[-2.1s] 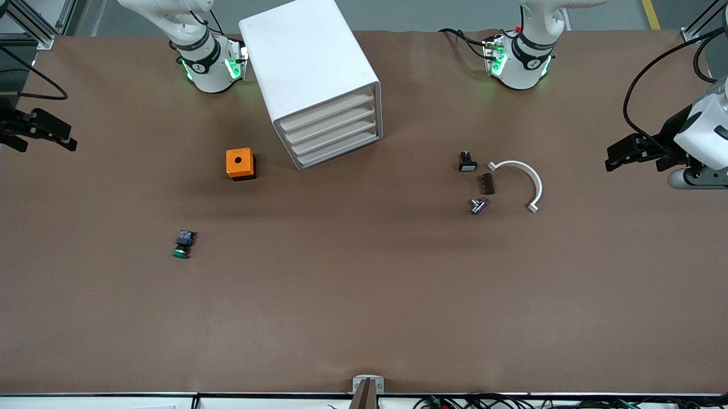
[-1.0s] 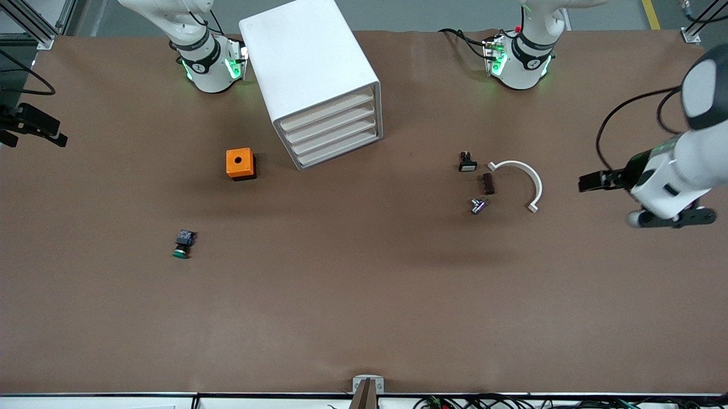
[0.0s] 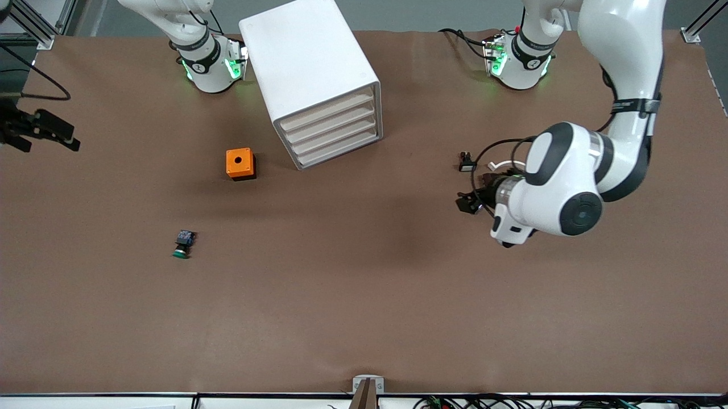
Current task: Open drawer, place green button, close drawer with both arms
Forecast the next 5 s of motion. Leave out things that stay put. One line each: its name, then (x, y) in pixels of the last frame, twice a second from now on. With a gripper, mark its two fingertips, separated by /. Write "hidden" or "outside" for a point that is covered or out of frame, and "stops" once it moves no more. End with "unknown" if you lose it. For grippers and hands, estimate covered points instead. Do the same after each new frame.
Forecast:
green push button: (184, 244) (184, 244) (184, 244) (184, 244) (184, 244) (184, 244) (184, 244) (184, 244) (192, 242) (199, 239) (207, 236)
robot's left gripper: (459, 195)/(488, 177) (412, 185)/(432, 157) (383, 172)/(392, 143) (372, 160)/(376, 135) (368, 150)/(370, 136) (363, 142)/(364, 130) (357, 133)/(359, 121) (356, 128)/(357, 119) (355, 123)/(355, 119) (355, 122)/(355, 119) (359, 135)/(359, 131)
robot's right gripper: (33, 149)/(78, 148) (61, 183)/(101, 182) (109, 208)/(142, 209) (141, 215)/(172, 216) (160, 230)/(189, 232) (167, 237)/(194, 241) (171, 238)/(196, 243) (179, 235)/(198, 239) (183, 234)/(195, 236) (186, 233)/(198, 237) (207, 221)/(219, 227)

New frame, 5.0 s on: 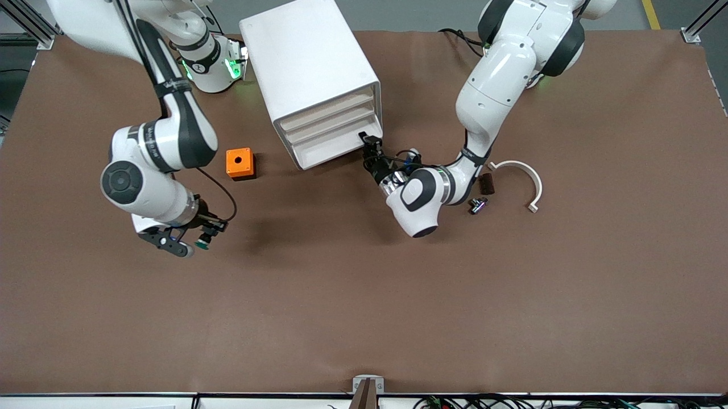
green push button: (207, 236) (243, 225) (273, 208) (296, 189) (315, 174) (328, 166) (340, 158) (350, 152) stops
white drawer: (325, 120) (331, 131) (334, 138) stops
robot's left gripper: (359, 136)/(359, 132) (365, 147)/(365, 142) (371, 163)/(371, 158) (371, 167)/(372, 161) (372, 178)/(374, 161) (378, 201)/(385, 175) (380, 211)/(395, 184) (376, 228)/(397, 204) (368, 234)/(392, 214) (366, 237)/(392, 219) (361, 234)/(390, 220)
robot's right gripper: (209, 221)/(221, 226) (249, 208)/(261, 216) (279, 194)/(290, 202) (297, 180)/(309, 188) (319, 164)/(330, 173) (335, 152)/(345, 160) (344, 144)/(354, 152) (354, 143)/(364, 151) stops

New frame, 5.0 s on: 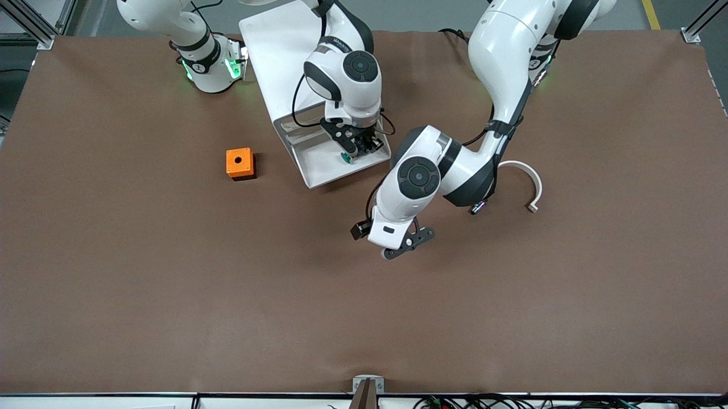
robot's left gripper: (361, 234)/(390, 220) (359, 232)/(388, 218) (361, 234)/(390, 220) (363, 234)/(392, 220) (362, 233)/(391, 218) (357, 227)/(386, 214) (353, 222)/(382, 209) (344, 211)/(373, 200) (340, 198)/(370, 192) (332, 184)/(361, 179) (325, 173)/(353, 166)
robot's right gripper: (358, 141)/(367, 150) (357, 138)/(371, 153) (349, 135)/(372, 154) (331, 150)/(359, 165) (282, 175)/(317, 183) (195, 182)/(235, 183) (107, 168)/(151, 164) (70, 163)/(114, 160) (68, 162)/(111, 159) (62, 158)/(105, 156) (34, 158)/(80, 158)

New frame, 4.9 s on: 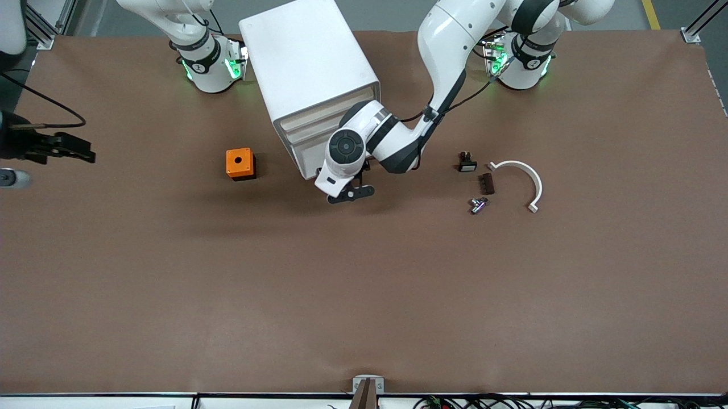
white drawer: (330, 131) (326, 121) stops
robot's left gripper: (327, 177)/(356, 170) (319, 166)/(347, 158) (314, 156)/(341, 146) (313, 152)/(340, 142) (313, 155)/(340, 146) (332, 185)/(361, 177) (354, 199)/(387, 197) (391, 201)/(426, 204) (453, 194)/(488, 202) (532, 188)/(567, 202) (595, 170)/(636, 179)
robot's right gripper: (48, 159)/(93, 158) (19, 157)/(66, 157) (15, 140)/(62, 140) (27, 127)/(73, 127) (27, 128)/(74, 127) (27, 128)/(74, 127) (29, 127)/(75, 127) (29, 127)/(75, 127) (31, 127)/(77, 126) (37, 128)/(83, 126) (37, 128)/(83, 126)

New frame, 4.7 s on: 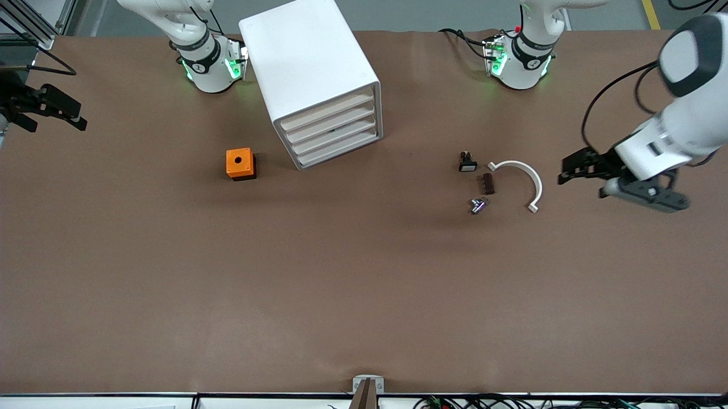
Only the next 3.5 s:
robot's left gripper: (561, 182)/(599, 194) (600, 171)/(642, 176) (615, 174)/(659, 175) (615, 178)/(661, 178) (618, 177)/(665, 176) (621, 172)/(669, 171) (621, 171)/(669, 171) (616, 165)/(663, 164)

